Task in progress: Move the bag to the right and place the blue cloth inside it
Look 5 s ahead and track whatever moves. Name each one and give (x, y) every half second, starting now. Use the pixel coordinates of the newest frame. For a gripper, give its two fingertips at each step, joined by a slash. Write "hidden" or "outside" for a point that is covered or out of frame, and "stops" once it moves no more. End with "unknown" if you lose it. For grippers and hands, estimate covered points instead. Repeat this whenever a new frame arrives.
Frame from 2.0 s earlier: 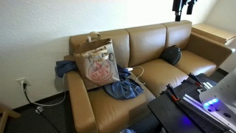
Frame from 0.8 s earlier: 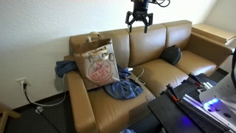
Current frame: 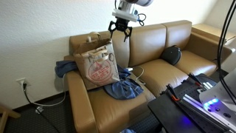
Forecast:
brown paper bag: (97, 63) (97, 63) (97, 63) (97, 63) (97, 63) (97, 63) (97, 63) (98, 62) (101, 43) (120, 30) (143, 39)
gripper: (124, 41)/(112, 38) (118, 36)/(107, 32) (116, 36)/(105, 32) (115, 45)/(104, 42) (114, 49)/(104, 46) (112, 51)/(107, 49) (111, 52)/(111, 52) (113, 48)/(113, 48) (117, 26)/(117, 25) (137, 14)/(137, 14) (163, 21)/(163, 21)

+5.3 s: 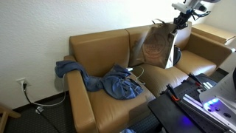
brown paper bag: (159, 45) (158, 50) (158, 52) (159, 54) (159, 56) stops
gripper: (173, 32)/(173, 32) (172, 38)/(172, 38) (174, 44)/(174, 44) (173, 46)/(173, 46) (169, 52)/(169, 51) (168, 46)/(169, 42) (166, 31)/(164, 23) (152, 25)/(149, 16) (148, 35)/(143, 27) (138, 50)/(131, 45) (137, 53)/(129, 47)

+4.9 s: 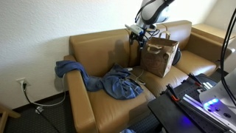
blue jeans: (105, 81) (105, 81) (105, 81) (105, 81) (105, 81) (105, 81) (105, 81) (105, 81) (105, 80) (105, 75) (104, 67)
gripper: (139, 50)/(131, 45) (127, 62)/(121, 58) (123, 64)/(117, 60) (118, 73)/(116, 69) (116, 79)/(117, 75) (116, 81)/(120, 77) (113, 82)/(118, 80) (112, 83)/(116, 81) (113, 82)/(115, 82) (111, 78)/(112, 77) (105, 60)/(106, 60)

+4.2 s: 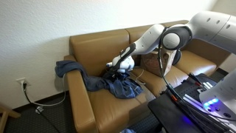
blue jeans: (105, 80) (105, 72) (104, 64) (103, 55) (107, 39) (110, 38) (127, 29) (146, 22) (145, 21) (147, 27) (146, 35)
gripper: (114, 82)/(115, 81) (108, 71)/(109, 71) (105, 53)/(105, 52) (109, 31)/(110, 30) (118, 3)/(119, 3) (122, 4)/(123, 4) outside outside outside outside (155, 2)/(155, 4)

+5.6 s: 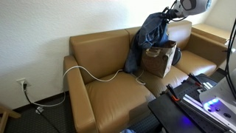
blue jeans: (145, 41) (145, 47) (145, 50) stops
gripper: (159, 18)/(160, 19) (158, 36)/(159, 38) (158, 49)/(159, 50) (159, 49)/(165, 52) (161, 34)/(170, 34) (155, 8)/(164, 10) (133, 8)/(140, 14) (133, 20)/(140, 25) (134, 28)/(142, 29) (133, 34)/(141, 34) (132, 41)/(140, 43)

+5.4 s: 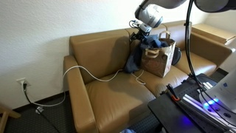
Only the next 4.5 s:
gripper: (131, 44)/(139, 46) (133, 57)/(141, 60) (132, 59)/(140, 63) (133, 54)/(141, 58) (136, 45)/(145, 49) (132, 52)/(141, 55) (133, 65)/(141, 65) (138, 62)/(145, 59) (137, 65)/(143, 61) (137, 63)/(140, 57)

